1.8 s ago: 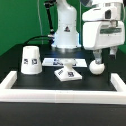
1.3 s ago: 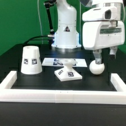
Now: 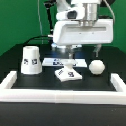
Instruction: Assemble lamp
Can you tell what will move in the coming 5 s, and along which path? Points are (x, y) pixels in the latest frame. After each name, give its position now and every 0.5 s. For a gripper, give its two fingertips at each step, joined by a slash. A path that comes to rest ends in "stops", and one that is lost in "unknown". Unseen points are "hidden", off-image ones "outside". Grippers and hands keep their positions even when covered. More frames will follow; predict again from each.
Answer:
white square lamp base: (68, 71) (68, 71) (68, 71) (68, 71) (68, 71) (68, 71) (68, 71) (74, 74) (90, 79) (97, 81) (104, 83)
gripper: (75, 59)/(94, 57) (62, 55)/(80, 54) (62, 57)/(80, 55) (59, 60)/(77, 58) (59, 63)/(77, 61) (59, 65)/(76, 63) (62, 65)/(75, 64) (65, 66)/(79, 65) (81, 72)/(97, 71) (93, 78)/(110, 78) (97, 80)/(114, 80)

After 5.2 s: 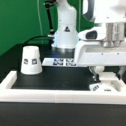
gripper: (99, 80)/(116, 80) (96, 80)/(118, 80) (92, 67)/(113, 66) (90, 60)/(110, 60) (90, 60)/(110, 61) (87, 61)/(105, 63) (83, 61)/(102, 62) (83, 59)/(101, 60) (83, 59)/(101, 60) (88, 60)/(107, 61) (88, 64)/(106, 65)

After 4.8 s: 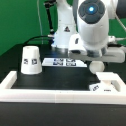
white lamp bulb: (97, 67) (97, 67) (97, 67) (95, 66) (90, 62) (86, 55) (85, 57) (86, 56) (88, 54) (91, 50) (94, 47)
gripper: (88, 63)/(106, 64) (88, 66)/(105, 67) (88, 67)/(106, 69) (89, 68)/(103, 69) (83, 62)/(97, 62) (79, 56)/(95, 55) (77, 59)/(93, 58) (79, 54)/(97, 53) (78, 54)/(96, 52) (79, 52)/(98, 51) (84, 45)/(104, 44)

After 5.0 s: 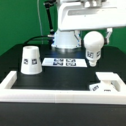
white lamp bulb: (94, 47) (98, 48) (101, 49) (104, 50) (106, 53) (108, 56) (109, 58) (109, 59) stops
gripper: (84, 45)/(104, 44) (86, 45)/(105, 44) (93, 46)/(112, 46) (95, 47)/(114, 47) (97, 50)/(116, 49) (99, 52)/(118, 51) (99, 55)/(118, 54) (100, 56)/(118, 55) (100, 55)/(118, 55) (98, 55)/(120, 55) (97, 48)/(119, 48)

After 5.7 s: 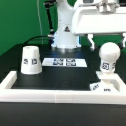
white square lamp base: (106, 83) (106, 83) (105, 84) (105, 84) (105, 84) (105, 84) (102, 84) (102, 83) (103, 83) (104, 83) (104, 83)
white lamp bulb: (109, 59) (111, 60) (111, 61) (111, 61) (111, 61) (110, 61) (108, 61) (107, 61) stops
gripper: (97, 50)/(119, 49) (98, 53)/(120, 51) (98, 55)/(120, 52) (98, 56)/(121, 53) (100, 56)/(122, 53) (99, 58)/(121, 55) (99, 58)/(118, 55) (96, 57)/(116, 55) (97, 55)/(117, 55) (98, 55)/(117, 56) (102, 53)/(115, 57)

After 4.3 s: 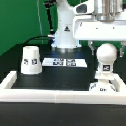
gripper: (98, 55)/(117, 56) (100, 54)/(116, 57) (104, 53)/(113, 57) (107, 53)/(112, 58) (103, 54)/(117, 58) (98, 56)/(119, 57) (96, 57)/(120, 56) (96, 58)/(118, 55) (98, 60)/(115, 55) (102, 60)/(112, 54) (105, 60)/(111, 54)

